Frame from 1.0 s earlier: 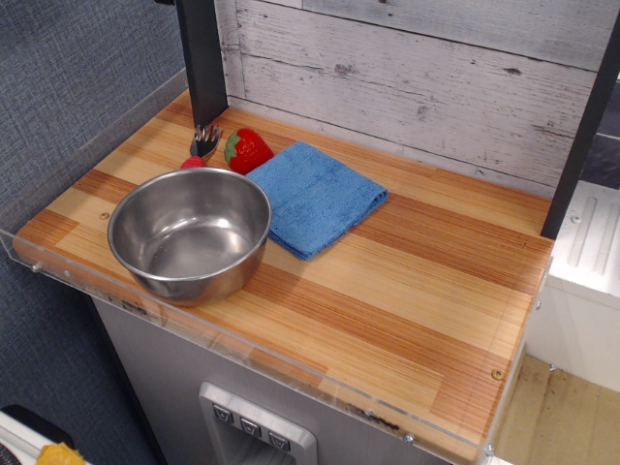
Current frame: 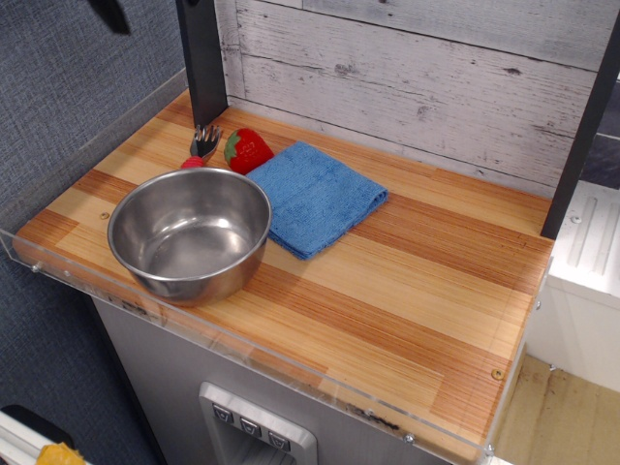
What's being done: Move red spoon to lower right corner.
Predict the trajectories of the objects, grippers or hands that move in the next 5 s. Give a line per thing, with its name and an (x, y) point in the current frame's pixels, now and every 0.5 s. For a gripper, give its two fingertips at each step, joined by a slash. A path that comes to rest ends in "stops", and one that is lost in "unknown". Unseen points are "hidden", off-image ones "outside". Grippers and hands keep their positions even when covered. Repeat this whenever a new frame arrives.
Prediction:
red-handled spoon: (191, 166) (191, 166) (191, 166) (191, 166) (191, 166) (191, 166) (180, 150) (166, 104) (205, 60) (256, 15) (292, 62)
black robot gripper: (122, 32)/(193, 4) (110, 102)/(181, 81) (104, 162)/(175, 146) (125, 181)/(193, 166) (147, 193)/(206, 180) (166, 193)/(211, 185) (160, 176)/(201, 167) (154, 129)/(188, 119) (195, 83)/(228, 73) (240, 37)/(278, 25) (274, 85)/(316, 75)

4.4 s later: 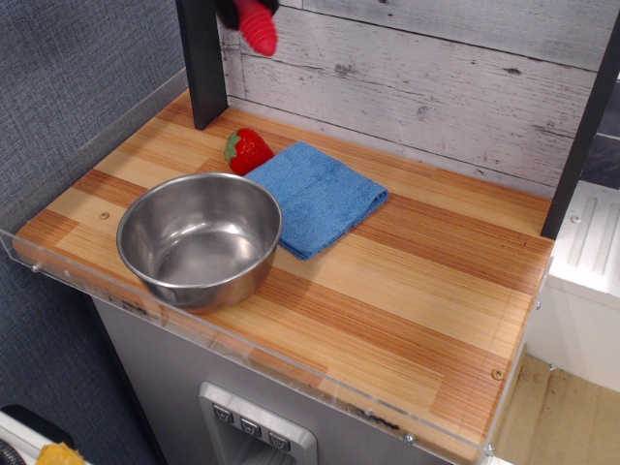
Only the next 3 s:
red-handled spoon: (249, 6) (285, 53) (321, 99) (359, 165) (383, 229) (382, 272) (381, 297)
black robot gripper: (233, 27)/(270, 15) (267, 76)/(308, 65) (300, 124)/(346, 115) (336, 189)/(385, 185) (358, 252)/(407, 252) (359, 294)/(404, 295) (359, 319)/(402, 322)

